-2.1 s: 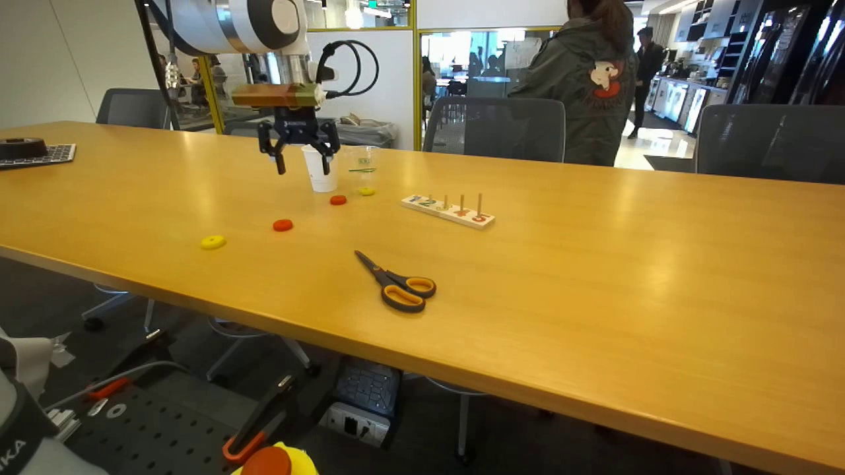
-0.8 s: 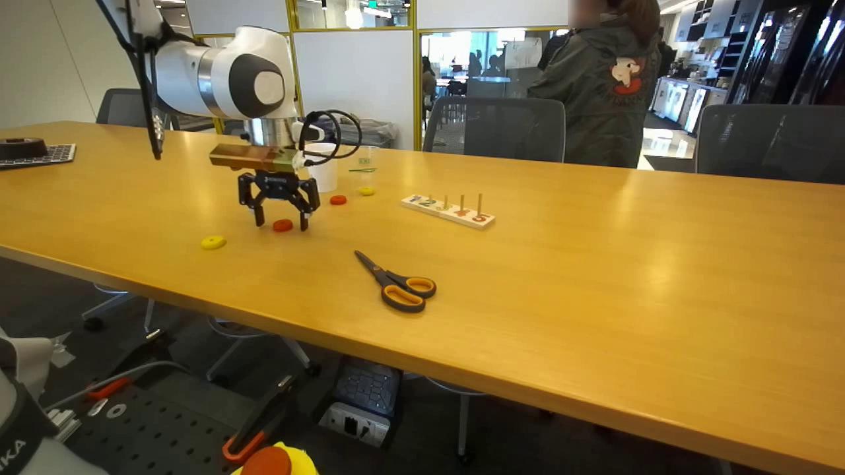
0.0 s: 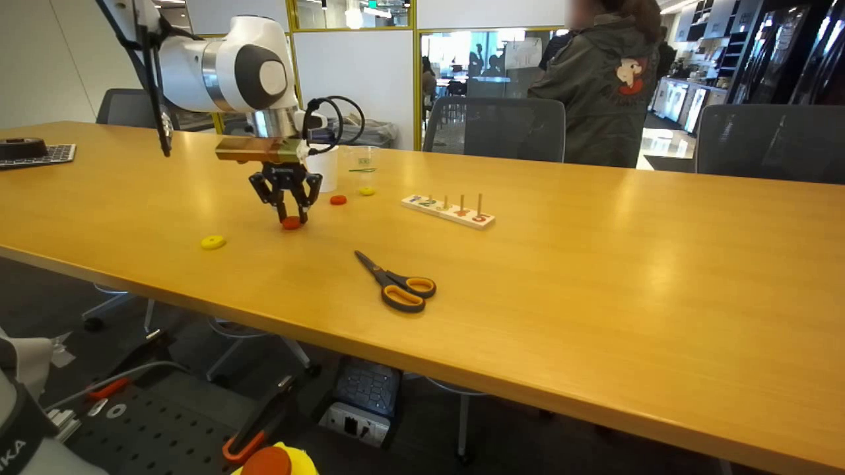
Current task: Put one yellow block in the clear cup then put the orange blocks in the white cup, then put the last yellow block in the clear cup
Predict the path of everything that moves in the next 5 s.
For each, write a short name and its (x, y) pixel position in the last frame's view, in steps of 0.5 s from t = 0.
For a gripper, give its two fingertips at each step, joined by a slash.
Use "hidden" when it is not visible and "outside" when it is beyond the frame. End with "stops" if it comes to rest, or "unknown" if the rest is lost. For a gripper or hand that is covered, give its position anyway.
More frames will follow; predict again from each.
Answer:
orange round block: (291, 223) (294, 177) (299, 159) (305, 142) hidden hidden hidden hidden hidden hidden hidden
gripper: (302, 222)/(284, 222) (306, 177)/(289, 179) (306, 145)/(289, 147) (315, 141)/(299, 143) (322, 142)/(305, 144) (331, 136)/(296, 140) (333, 139)/(295, 145) (340, 161)/(300, 166) (347, 180)/(310, 182) (350, 199)/(316, 199) (352, 193)/(319, 193)

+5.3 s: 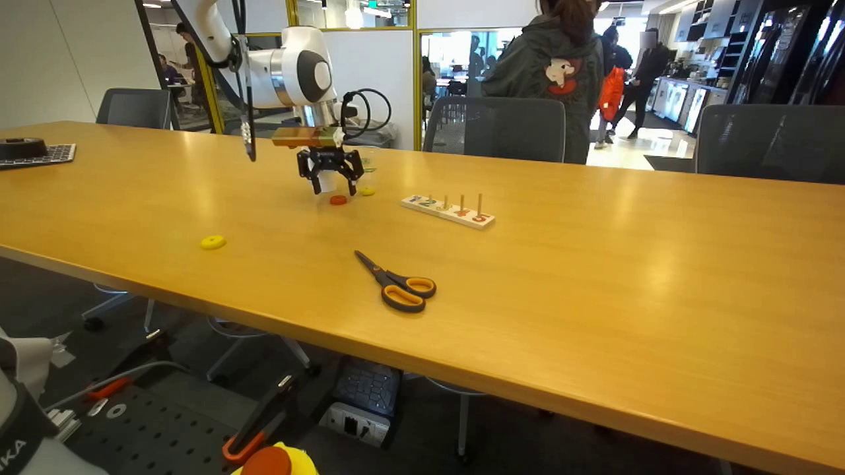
orange round block: (338, 199) (338, 199) (338, 199) (338, 199) (337, 199) (333, 200) (320, 180) (297, 144) (296, 135) (306, 140) (313, 144)
gripper: (352, 194)/(319, 194) (358, 195)/(326, 194) (359, 198)/(327, 197) (355, 199)/(323, 197) (348, 202)/(327, 201) (342, 202)/(328, 201) (332, 185)/(315, 185) (306, 142)/(288, 143) (306, 134)/(289, 134) (316, 143)/(300, 143) (329, 143)/(306, 144)

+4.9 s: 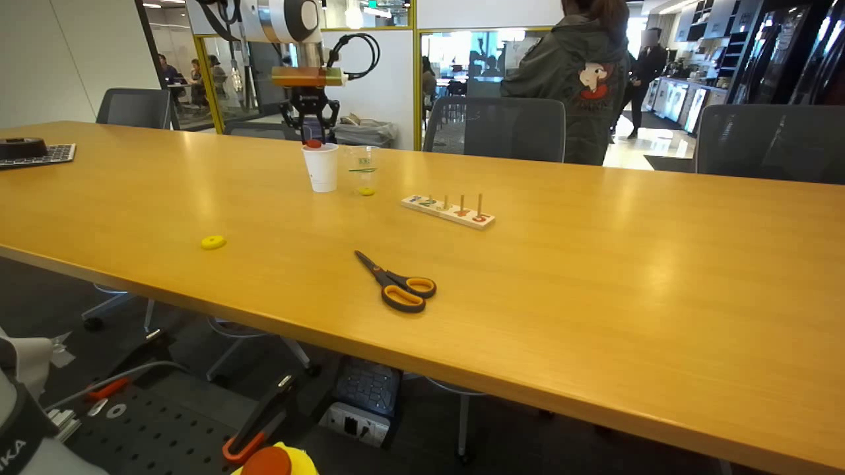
gripper: (324, 143)/(306, 144) (342, 142)/(305, 145) (322, 142)/(279, 143) (286, 178)/(239, 178) (246, 219)/(197, 220) (214, 218)/(163, 220) (217, 221)/(168, 224) (228, 238)/(181, 241) (233, 240)/(187, 242) (236, 244)/(191, 245) (236, 243)/(194, 243)

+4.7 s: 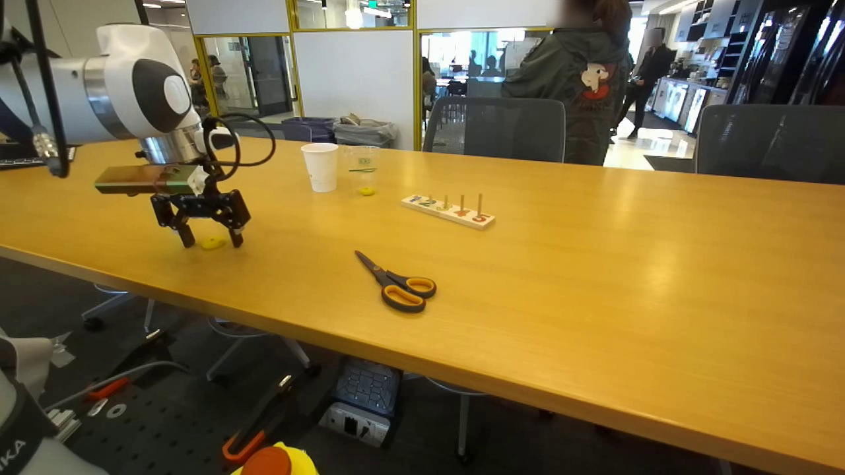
yellow round block: (213, 241) (214, 241) (225, 235) (256, 205) (309, 146) (342, 139) (356, 155) (360, 186) stops
gripper: (236, 243)/(191, 244) (234, 242)/(200, 243) (235, 241)/(215, 241) (266, 201)/(248, 203) (320, 147)/(303, 149) (354, 139)/(338, 141) (366, 144)/(351, 145) (377, 139)/(346, 143) (367, 119)/(331, 125) (317, 113)/(269, 117) (277, 92)/(206, 89)

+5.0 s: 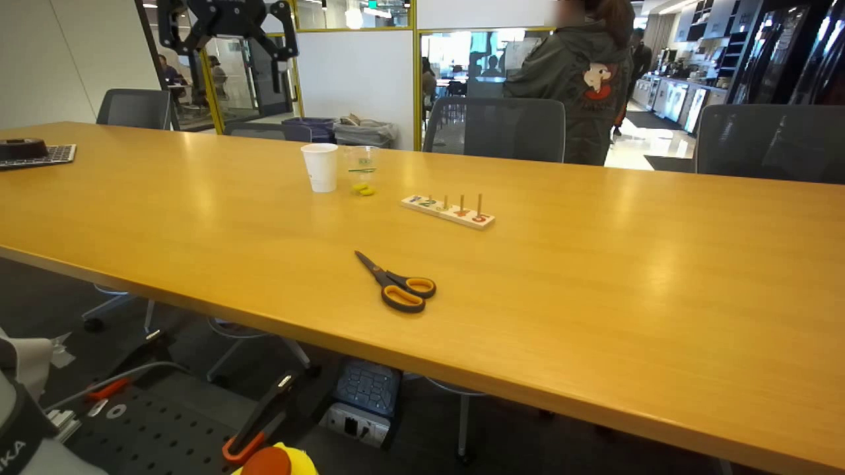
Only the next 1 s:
gripper: (277, 92)/(206, 89) (272, 35)/(190, 28) (276, 32)/(197, 29)

